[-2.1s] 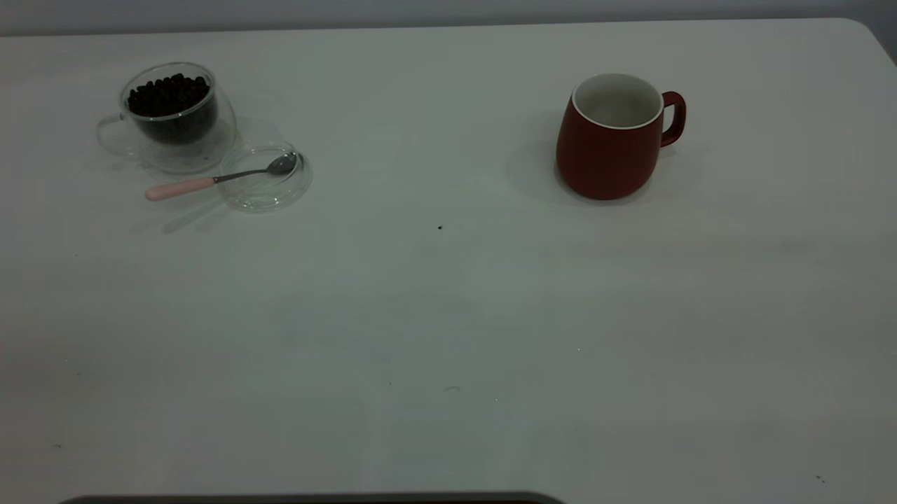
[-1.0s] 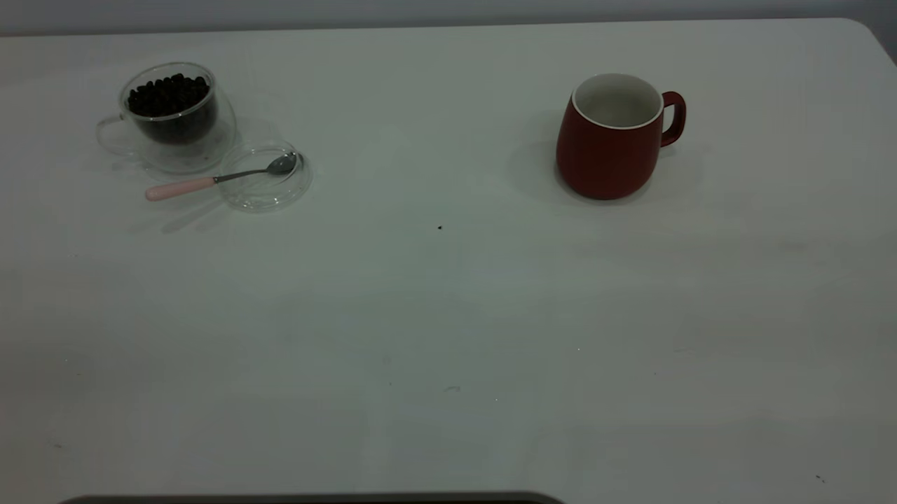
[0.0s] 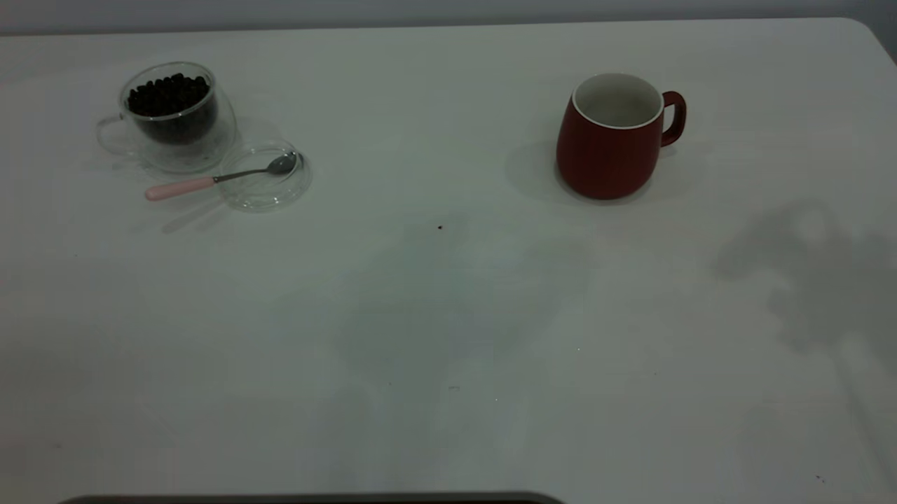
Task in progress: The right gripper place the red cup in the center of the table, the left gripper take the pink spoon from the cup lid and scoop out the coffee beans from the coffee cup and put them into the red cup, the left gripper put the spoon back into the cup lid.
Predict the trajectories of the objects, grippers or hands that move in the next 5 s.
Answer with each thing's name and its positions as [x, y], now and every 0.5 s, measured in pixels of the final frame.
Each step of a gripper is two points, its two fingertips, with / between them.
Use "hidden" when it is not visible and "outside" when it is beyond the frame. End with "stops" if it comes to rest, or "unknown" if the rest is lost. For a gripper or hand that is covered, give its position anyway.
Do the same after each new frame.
red cup: [615, 136] [615, 136] [614, 134] [550, 142] [441, 160] [432, 164] stops
robot's right gripper: outside [805, 120]/[807, 78] [700, 150]/[694, 106] [606, 158]/[600, 110] [479, 171]/[484, 122] [514, 37]/[524, 5] outside outside outside outside outside

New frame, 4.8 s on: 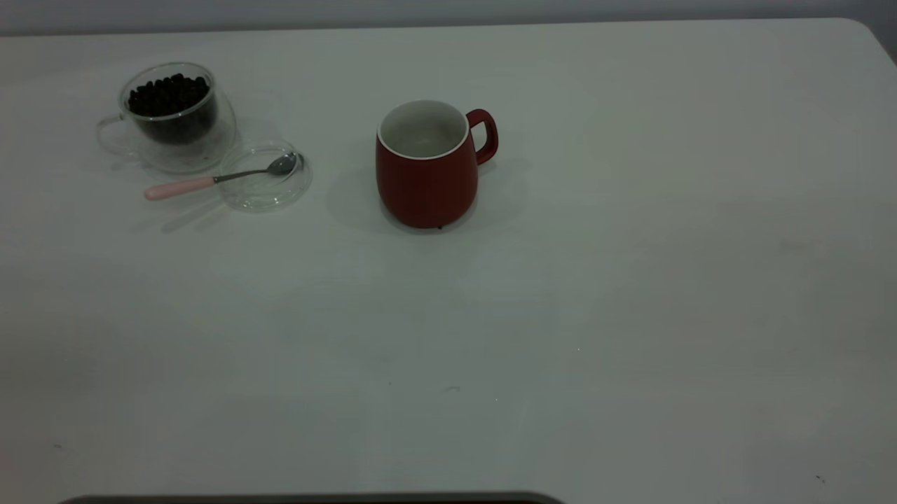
robot's left gripper: outside outside outside outside outside outside outside outside outside/[12, 31] [55, 201]/[78, 143] [118, 217]/[134, 163]

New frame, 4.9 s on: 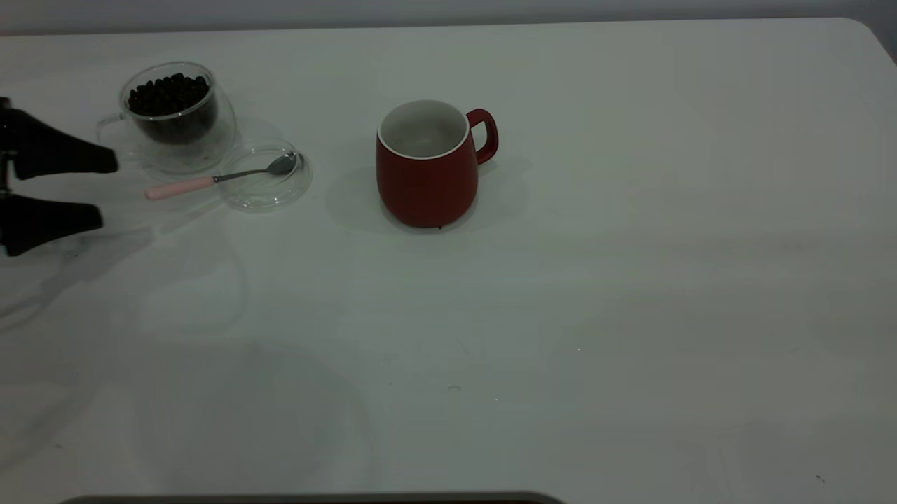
pink-handled spoon: [223, 178] [223, 178] [225, 177] [229, 171] [234, 164] [181, 121] [108, 77] [77, 71] [100, 85] [114, 96] [118, 98]
robot's left gripper: [105, 219]/[121, 164] [156, 229]/[172, 175] [169, 204]/[183, 153] [178, 196]/[187, 158] [180, 180]/[183, 170] [117, 174]/[118, 164] outside/[4, 36] [3, 87]/[8, 80] [32, 113]/[37, 105] [55, 115]/[58, 105] [63, 118]/[65, 107]

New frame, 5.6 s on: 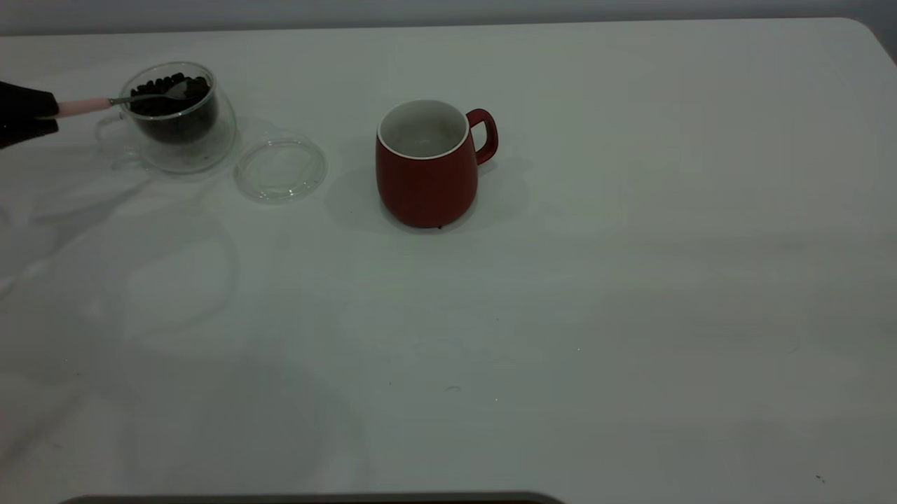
pink-handled spoon: [122, 101] [111, 114] [105, 116] [112, 107] [157, 79] [257, 76] [328, 93] [331, 117] [338, 109] [280, 79] [182, 104]
robot's left gripper: [57, 122]/[57, 110] [34, 139]/[32, 128] [40, 155]/[38, 144] [32, 134]/[31, 123] [67, 92]/[66, 81] [202, 97]/[202, 85] [260, 107]/[261, 96] [268, 129]/[271, 123] [281, 119]/[284, 116] [209, 72]/[211, 63] [89, 158]/[91, 147]

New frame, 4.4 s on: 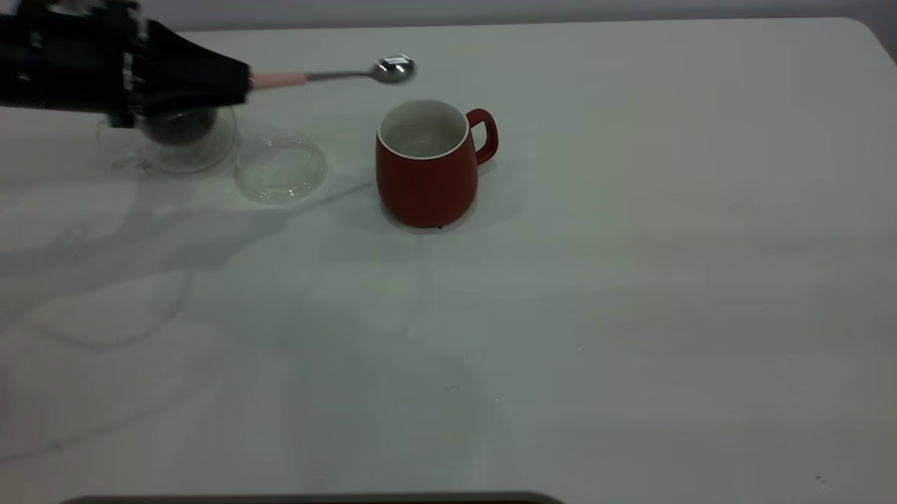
pink-handled spoon: [321, 76] [182, 89] [181, 141] [192, 178] [239, 174] [253, 172] stops
robot's left gripper: [251, 89]/[254, 82] [102, 124]/[104, 114] [115, 209]/[116, 199] [124, 206]/[126, 196] [190, 195]/[193, 186] [203, 193]/[206, 184] [197, 210]/[209, 176] [156, 189]/[169, 145] [144, 89]/[166, 47] outside outside

